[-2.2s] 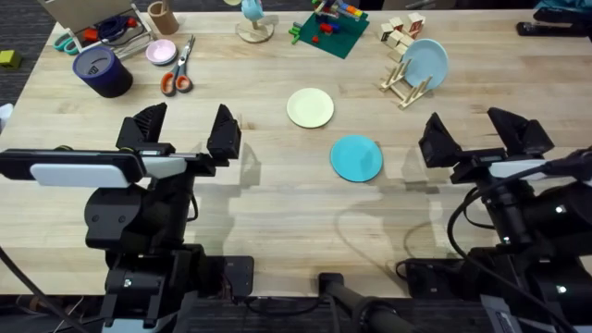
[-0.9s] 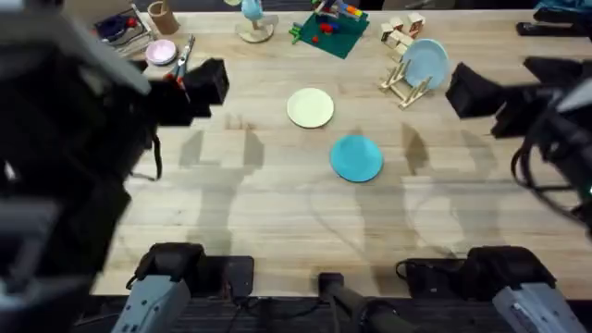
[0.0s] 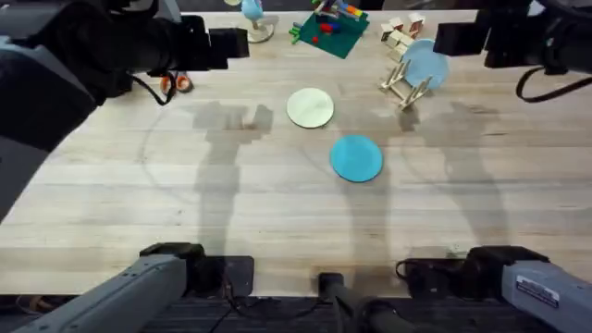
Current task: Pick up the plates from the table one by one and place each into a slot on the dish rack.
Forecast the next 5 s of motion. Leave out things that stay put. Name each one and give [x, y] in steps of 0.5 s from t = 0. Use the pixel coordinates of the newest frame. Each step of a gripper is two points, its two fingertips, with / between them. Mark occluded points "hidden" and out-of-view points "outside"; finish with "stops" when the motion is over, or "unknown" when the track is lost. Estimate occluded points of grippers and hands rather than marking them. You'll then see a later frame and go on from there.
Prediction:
cream plate: [310, 107] [310, 107] [310, 107] [310, 107] [312, 105] [314, 103] [314, 103] [314, 103] [315, 102] stops
robot's left gripper: [185, 45]/[233, 43] [236, 48]/[236, 48] [279, 71]/[279, 71] [296, 91]/[296, 91] [297, 102]/[297, 102] stops
robot's right gripper: [445, 38]/[500, 35] [442, 53]/[495, 51] [442, 53]/[495, 51] [442, 53]/[495, 51] [442, 53]/[495, 51] [442, 53]/[495, 51] [412, 56]/[455, 60] [344, 64]/[380, 70] [310, 89]/[340, 98] [321, 93]/[321, 93] [321, 94]/[321, 94]

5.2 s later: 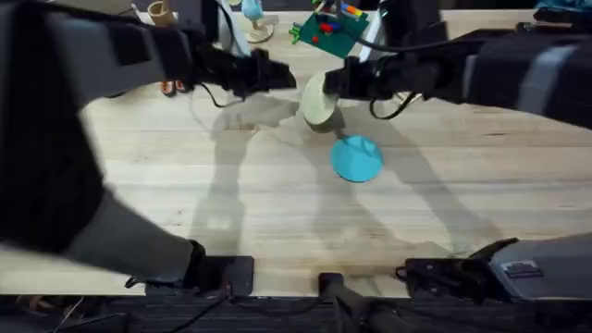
cream plate: [319, 98] [367, 80] [411, 56] [458, 36] [472, 23] [465, 23] [445, 37] [428, 54] [424, 60] [419, 67] [418, 69]
robot's left gripper: [293, 83]/[293, 83] [278, 75]/[278, 75] [269, 95]/[273, 98] [244, 78]/[287, 108] stops
robot's right gripper: [329, 90]/[329, 90] [375, 71]/[375, 71] [423, 43]/[423, 43] [465, 25]/[465, 25] [487, 3]/[487, 3] [477, 6]/[477, 6] [448, 22]/[448, 22] [432, 44]/[432, 44] [428, 50]/[428, 50] [425, 53]/[432, 47] [439, 36]/[455, 25]

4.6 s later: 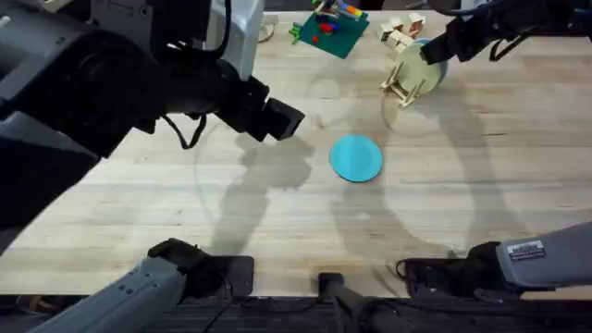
robot's left gripper: [244, 78]/[287, 108] [244, 78]/[287, 108] [250, 80]/[293, 110] [268, 91]/[292, 105] [327, 120]/[327, 120] [347, 129]/[347, 129] [347, 139]/[347, 139] [348, 147]/[348, 147] [348, 153]/[348, 153] stops
robot's right gripper: [424, 53]/[432, 47] [445, 36]/[468, 20] [458, 87]/[509, 62] [458, 110]/[508, 97] [458, 112]/[508, 99] [458, 112]/[508, 99] [458, 112]/[508, 99] [458, 112]/[508, 99] [458, 112]/[508, 99] [458, 112]/[508, 99] [430, 124]/[472, 119]

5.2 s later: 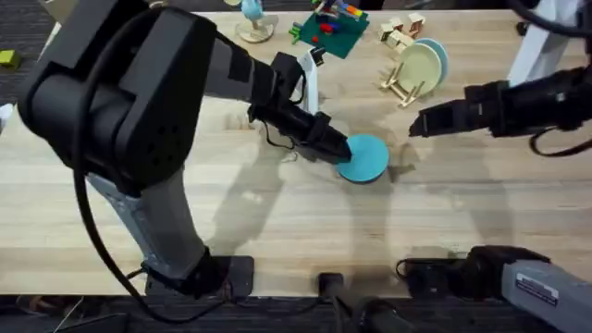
teal plate: [362, 157] [362, 158] [362, 158] [362, 159] [361, 159] [360, 158] [360, 156] [383, 131] [419, 84] [444, 48] [471, 29]
robot's left gripper: [349, 155]/[349, 155] [349, 154]/[349, 154] [349, 154]/[349, 154] [349, 154]/[349, 154] [349, 154]/[349, 154] [349, 154]/[349, 154] [347, 153]/[347, 153] [319, 125]/[319, 125] [293, 97]/[293, 97] [254, 72]/[301, 93] [252, 71]/[299, 93]
robot's right gripper: [415, 131]/[452, 129] [392, 149]/[422, 150] [384, 156]/[413, 163] [372, 145]/[400, 155] [358, 150]/[383, 160] [370, 154]/[371, 154] [370, 154]/[370, 154] [389, 137]/[389, 137] [431, 67]/[431, 67] [454, 40]/[454, 40] [487, 17]/[487, 17]

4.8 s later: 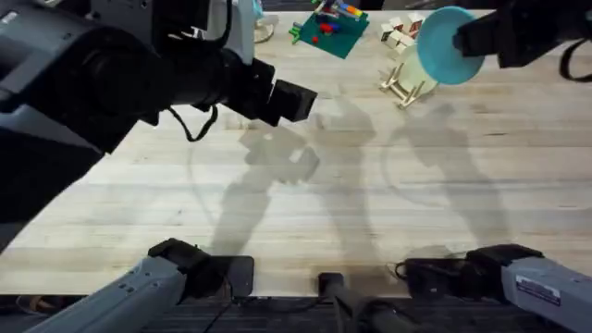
teal plate: [450, 45] [490, 10] [483, 3] [463, 18] [443, 32] [428, 48] [421, 56] [417, 62] [416, 64] [414, 68] [412, 72]
robot's right gripper: [462, 36]/[462, 36] outside outside outside [450, 20]/[450, 20] [434, 38]/[434, 38] [425, 46]/[425, 46] [422, 49]/[422, 49] [419, 55]/[419, 55] stops

